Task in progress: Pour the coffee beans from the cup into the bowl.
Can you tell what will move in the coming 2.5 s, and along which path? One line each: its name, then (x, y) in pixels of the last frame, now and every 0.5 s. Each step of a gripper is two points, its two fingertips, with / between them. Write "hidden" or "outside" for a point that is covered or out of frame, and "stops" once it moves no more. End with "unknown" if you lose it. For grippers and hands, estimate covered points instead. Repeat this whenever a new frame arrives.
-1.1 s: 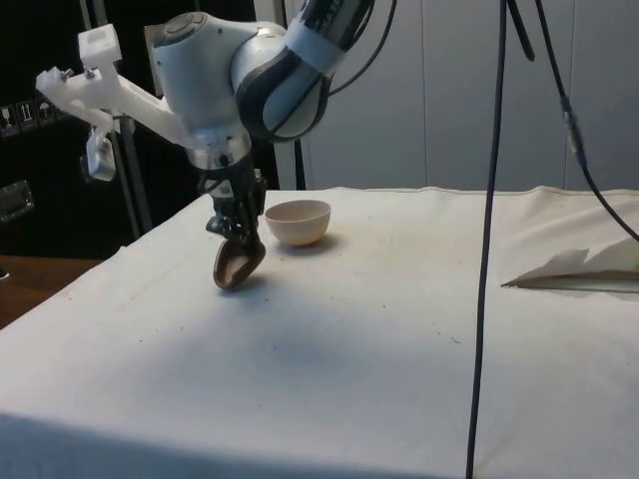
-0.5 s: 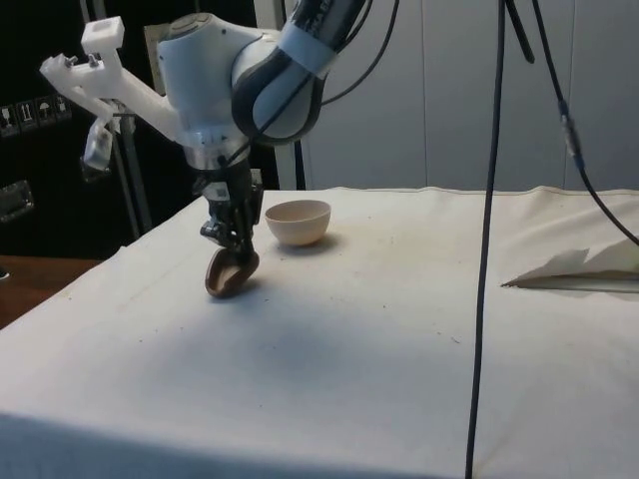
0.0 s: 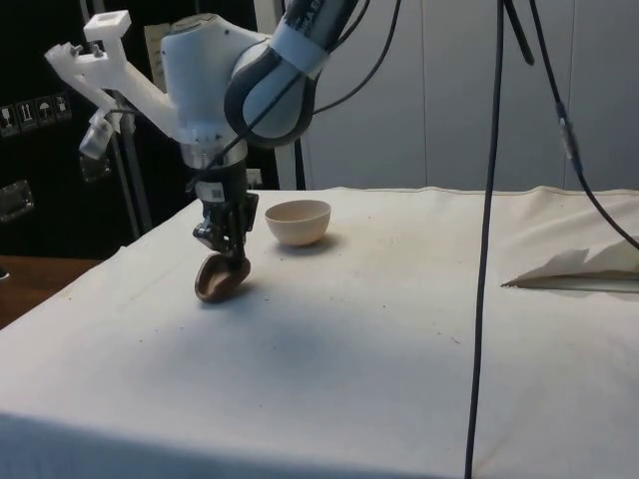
brown wooden cup: (222, 277) (214, 282) (210, 285) (208, 287) (208, 290) (209, 293)
black robot gripper: (232, 269)/(238, 263) (225, 274)/(231, 268) (221, 279)/(227, 273) (215, 274)/(228, 265) (210, 264)/(233, 250) (204, 254)/(238, 235)

